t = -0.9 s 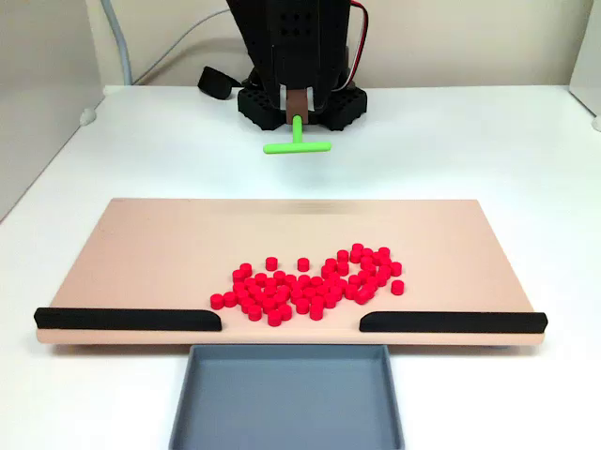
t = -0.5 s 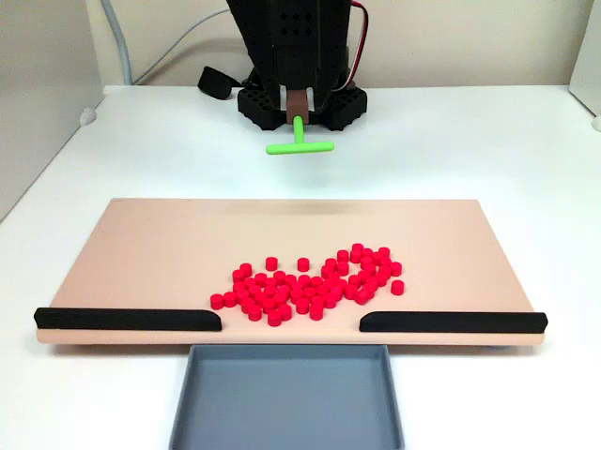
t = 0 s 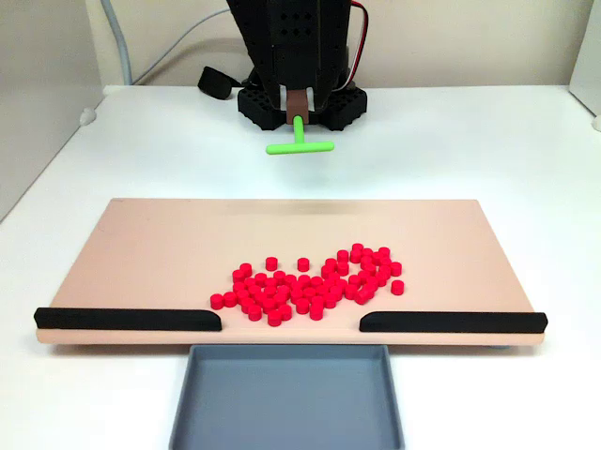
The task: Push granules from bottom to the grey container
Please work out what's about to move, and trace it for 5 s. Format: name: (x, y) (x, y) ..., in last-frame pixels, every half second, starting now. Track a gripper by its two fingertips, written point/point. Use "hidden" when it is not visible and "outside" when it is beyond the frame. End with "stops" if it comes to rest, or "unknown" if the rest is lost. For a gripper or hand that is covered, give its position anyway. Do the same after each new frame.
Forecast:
green T-shaped pusher with brown handle: (299, 124) (299, 124) (299, 124) (292, 122) (299, 119) (316, 133) (333, 146) (336, 167) (343, 177) (347, 189) (347, 202)
black robot gripper: (282, 105)/(313, 105) (282, 105)/(313, 105) (282, 105)/(313, 105) (276, 104)/(307, 104) (284, 102)/(315, 102) (299, 114)/(331, 114) (315, 127)/(347, 126) (322, 146)/(352, 146) (327, 156)/(357, 156) (329, 168)/(359, 167) (330, 180)/(360, 179)

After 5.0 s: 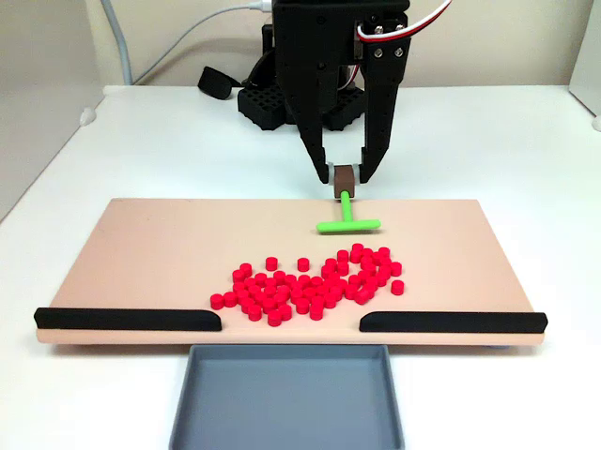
green T-shaped pusher with brown handle: (347, 202) (344, 211) (345, 217) (342, 226) (339, 234) (333, 240) (329, 181) (309, 137) (300, 142) stops
black robot gripper: (330, 180)/(360, 179) (326, 190)/(356, 190) (326, 196)/(357, 196) (324, 204)/(355, 204) (322, 211)/(353, 211) (317, 217)/(349, 217) (313, 160)/(345, 160) (294, 120)/(325, 120) (285, 125)/(316, 125) stops

